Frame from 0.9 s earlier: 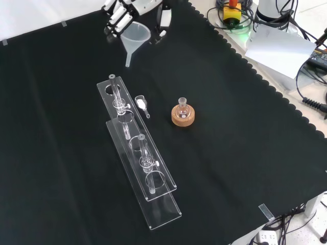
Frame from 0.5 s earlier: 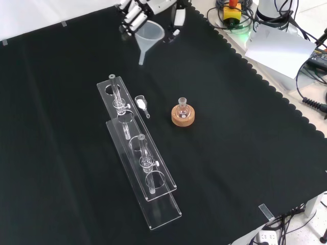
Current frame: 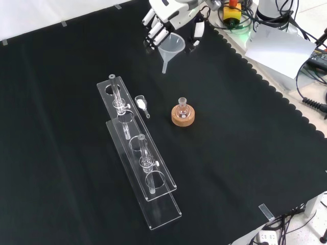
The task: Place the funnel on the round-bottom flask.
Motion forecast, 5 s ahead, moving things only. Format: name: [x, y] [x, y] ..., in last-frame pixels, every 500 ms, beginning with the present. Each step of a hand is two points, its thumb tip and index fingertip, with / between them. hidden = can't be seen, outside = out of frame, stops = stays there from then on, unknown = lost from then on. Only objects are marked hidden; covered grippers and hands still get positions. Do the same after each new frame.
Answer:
translucent plastic funnel: [170, 50] [175, 56] [180, 64] [184, 71] [185, 76] [185, 79] [184, 81] [184, 82] [183, 83] [183, 85] [183, 87]
white five-fingered robot hand: [188, 51]/[150, 51] [192, 58]/[155, 59] [197, 65]/[161, 67] [201, 72]/[166, 76] [201, 76]/[167, 81] [201, 79]/[165, 84] [200, 81]/[165, 86] [199, 82]/[165, 87] [198, 83]/[164, 88] [198, 85]/[164, 91] [198, 87]/[164, 94]

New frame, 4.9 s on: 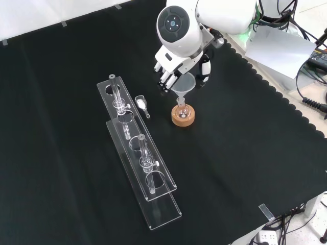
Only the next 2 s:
white five-fingered robot hand: [198, 87]/[164, 94] [199, 88]/[165, 95] [201, 88]/[162, 95] [202, 84]/[162, 89] [203, 77]/[163, 80]

